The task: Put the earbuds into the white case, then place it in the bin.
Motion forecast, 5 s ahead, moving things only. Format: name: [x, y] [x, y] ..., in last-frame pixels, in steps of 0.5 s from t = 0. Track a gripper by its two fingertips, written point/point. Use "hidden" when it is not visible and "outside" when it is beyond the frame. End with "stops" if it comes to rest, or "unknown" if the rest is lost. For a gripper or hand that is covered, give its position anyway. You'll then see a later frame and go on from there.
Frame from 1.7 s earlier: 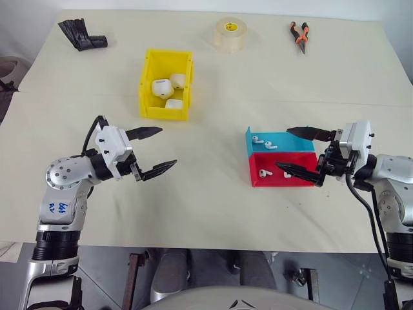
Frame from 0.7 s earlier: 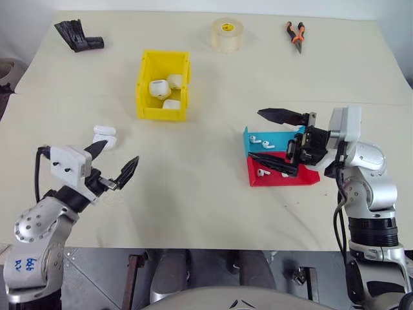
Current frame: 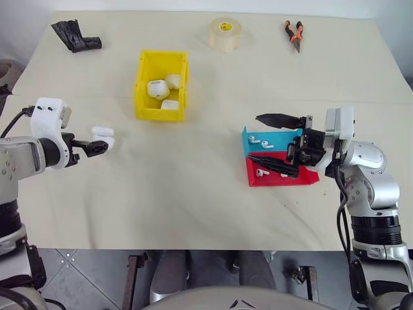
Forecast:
white earbud charging case: [105, 138] [114, 135] [124, 132] [144, 131] [210, 151] [250, 165] [252, 166] [255, 164] stops
left gripper: [102, 143]/[108, 145] [110, 140]/[121, 142] [119, 136]/[135, 140] [139, 130]/[158, 141] [206, 140]/[220, 167] [248, 147]/[258, 184] [250, 149]/[260, 185] [252, 147]/[264, 183] stops
right gripper: [256, 118]/[248, 156] [256, 121]/[247, 159] [256, 124]/[247, 162] [263, 126]/[252, 163] [312, 151]/[299, 185] [324, 166]/[315, 199] [296, 164]/[294, 194] [292, 161]/[290, 184] [288, 161]/[289, 181] [285, 161]/[288, 179] [285, 159]/[286, 173]

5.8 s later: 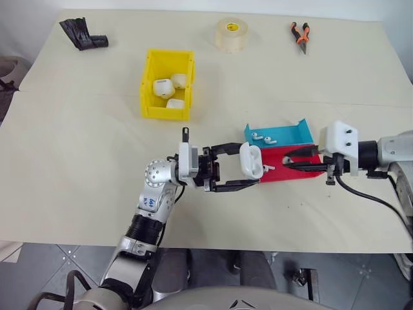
white earbud charging case: [251, 161] [248, 154] [249, 152] [249, 149] [249, 147] [249, 149] [241, 152] [228, 155] [228, 155] [230, 155] [231, 153]
white earbud: [288, 160] [274, 116] [255, 126] [253, 131] [256, 137] [255, 141] [245, 144] [231, 147] stops
white earbud: [270, 140] [270, 140] hidden hidden hidden [270, 140] [270, 140] [270, 140] [267, 140] [262, 139] [260, 139]
blue plastic tray: [279, 136] [279, 136] [279, 136] [279, 136] [279, 136] [279, 136] [279, 136] [279, 136] [276, 136] [272, 137] [270, 137]
left gripper: [248, 145]/[259, 180] [245, 139]/[256, 174] [245, 138]/[257, 173] [245, 135]/[257, 170] [245, 134]/[257, 168] [245, 135]/[257, 170] [237, 138]/[249, 172] [223, 141]/[237, 173] [223, 142]/[237, 174] stops
right gripper: [284, 155]/[283, 165] [272, 109]/[266, 120] [254, 119]/[249, 130] [253, 124]/[247, 135] [256, 130]/[251, 141] [260, 126]/[251, 150] [273, 119]/[264, 153] [283, 110]/[275, 142] [274, 113]/[269, 137] [266, 121]/[265, 140] [258, 127]/[261, 144]

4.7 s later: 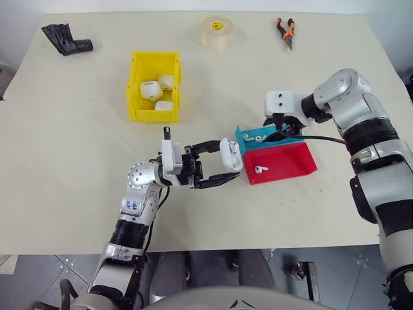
white earbud charging case: [231, 154] [231, 153] [230, 151] [229, 150] [229, 150] [233, 145] [243, 143] [251, 141] [254, 140] [254, 140] [251, 141]
white earbud: [233, 147] [232, 145] [232, 143] [231, 143] [231, 142] [236, 138] [245, 135] [254, 134] [258, 133] [258, 133] [255, 134]
white earbud: [260, 139] [260, 138] [259, 137] [259, 136] [262, 135] [282, 137] [290, 135] [275, 126] [263, 137] [262, 140] [257, 145]
red plastic tray: [279, 163] [279, 163] [279, 163] [279, 163] [280, 163] [283, 164] [287, 166] stops
blue plastic tray: [270, 137] [270, 137] [270, 137] [270, 137] [270, 137] [274, 137] [279, 138] stops
left gripper: [226, 141]/[240, 173] [225, 140]/[240, 171] [224, 139]/[239, 170] [223, 138]/[239, 169] [223, 137]/[239, 168] [229, 132]/[242, 164] [238, 129]/[251, 162] [246, 127]/[258, 161] [250, 127]/[261, 160] [250, 127]/[261, 160] [246, 127]/[257, 161]
right gripper: [263, 125]/[263, 141] [257, 127]/[259, 144] [255, 129]/[258, 143] [255, 132]/[257, 141] [259, 131]/[260, 139] [279, 132]/[279, 141] [289, 130]/[287, 138] [275, 120]/[272, 128] [265, 132]/[262, 138] [265, 136]/[261, 141] [267, 139]/[262, 148]

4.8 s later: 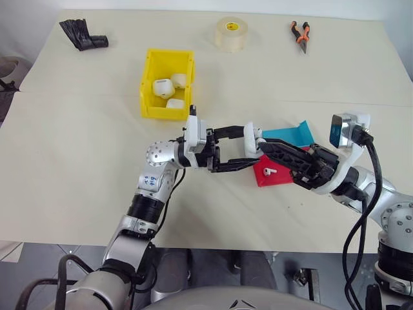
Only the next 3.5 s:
white earbud charging case: [254, 140] [247, 143] [225, 156] [239, 154] [236, 158] [197, 127] [163, 50] hidden
white earbud: [257, 133] [250, 135] [228, 149] hidden hidden hidden hidden hidden
white earbud: [260, 143] [252, 149] [229, 163] hidden hidden hidden hidden hidden
left gripper: [249, 127]/[260, 160] [242, 128]/[253, 162] [222, 142]/[228, 174] [239, 141]/[241, 168] [236, 145]/[238, 172] [192, 119]/[206, 140] [154, 49]/[177, 56] [156, 61]/[184, 75]
right gripper: [263, 139]/[259, 145] [272, 138]/[267, 152] [279, 155]/[277, 165] [238, 142]/[237, 145] [247, 150]/[246, 154] [277, 121]/[267, 143] [281, 114]/[263, 146] [282, 111]/[262, 143]

